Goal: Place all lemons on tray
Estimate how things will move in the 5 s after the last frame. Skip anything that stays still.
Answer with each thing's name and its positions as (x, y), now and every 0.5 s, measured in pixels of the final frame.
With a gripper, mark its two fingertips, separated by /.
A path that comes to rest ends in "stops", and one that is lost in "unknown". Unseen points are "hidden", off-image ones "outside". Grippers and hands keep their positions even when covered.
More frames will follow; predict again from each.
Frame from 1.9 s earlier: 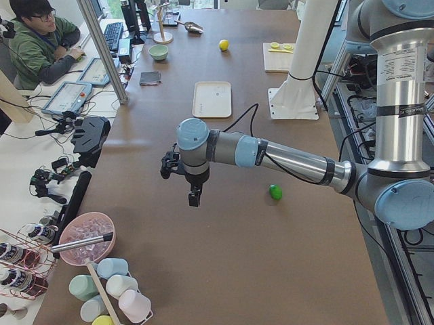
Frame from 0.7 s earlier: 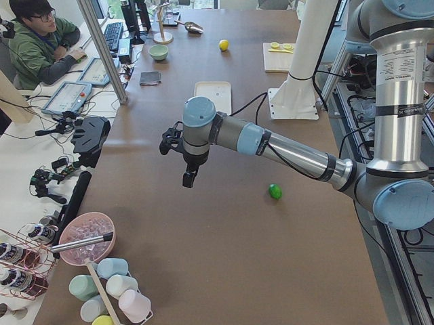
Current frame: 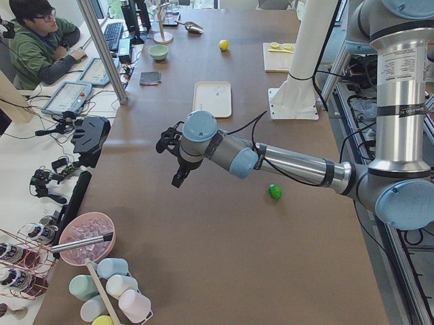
robot's left gripper: (178, 183)/(191, 164) (189, 180)/(203, 164) (221, 189)/(235, 174) (247, 197)/(261, 183) (262, 198)/(275, 183) (265, 196)/(278, 181) (262, 196)/(275, 182) (265, 195)/(278, 182) (268, 195)/(279, 185) (269, 193)/(277, 186) (263, 177)/(270, 170)

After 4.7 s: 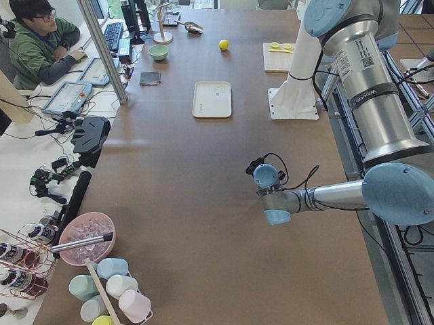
robot's left gripper: (268, 190)/(276, 184) (258, 167)/(264, 160) (235, 137)/(240, 130) (214, 111)/(218, 103) (204, 97)/(207, 90) (204, 97)/(207, 90) (206, 97)/(211, 84) (198, 98)/(204, 84) (185, 129)/(193, 114) (179, 161)/(192, 146) (179, 165)/(192, 150)
robot's right gripper: outside outside outside outside outside outside outside outside outside (222, 10)/(222, 5) (223, 23)/(218, 17)

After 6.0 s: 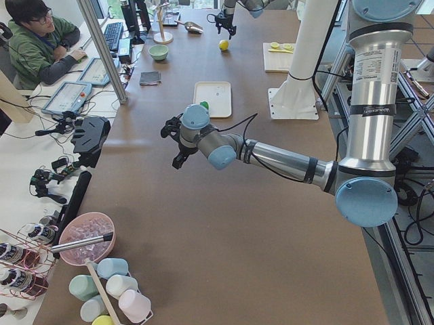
yellow lemon: (224, 45) (224, 45) (223, 45) (222, 45) (220, 52) (219, 67) (218, 83) (215, 96) (211, 101) (208, 106) (208, 106)
robot's left gripper: (179, 166)/(192, 151) (179, 167)/(192, 151) (179, 167)/(192, 151) (179, 167)/(192, 151) (179, 166)/(192, 151) (179, 166)/(192, 151) (178, 166)/(191, 151) (178, 167)/(191, 152) (177, 170)/(191, 155) (167, 189)/(183, 172) (171, 220)/(187, 200)
robot's right gripper: (229, 40)/(219, 34) (226, 45)/(216, 40) (227, 47)/(218, 42) (226, 47)/(219, 44) (222, 53)/(217, 49) (219, 71)/(218, 66) (217, 84)/(216, 78) (213, 79)/(212, 72) (202, 60)/(202, 53) (201, 31)/(200, 23) (212, 8)/(211, 1)

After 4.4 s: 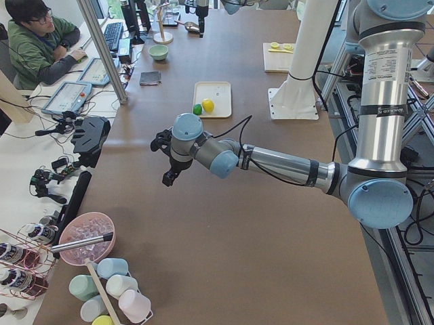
robot's left gripper: (170, 183)/(185, 167) (166, 208)/(183, 189) (184, 250)/(198, 226) (190, 260)/(200, 234) (189, 254)/(193, 227) (189, 243)/(191, 217) (192, 238)/(195, 213) (192, 234)/(195, 208) stops
robot's right gripper: (200, 37)/(199, 30) (208, 11)/(207, 4) (222, 7)/(222, 1) stops

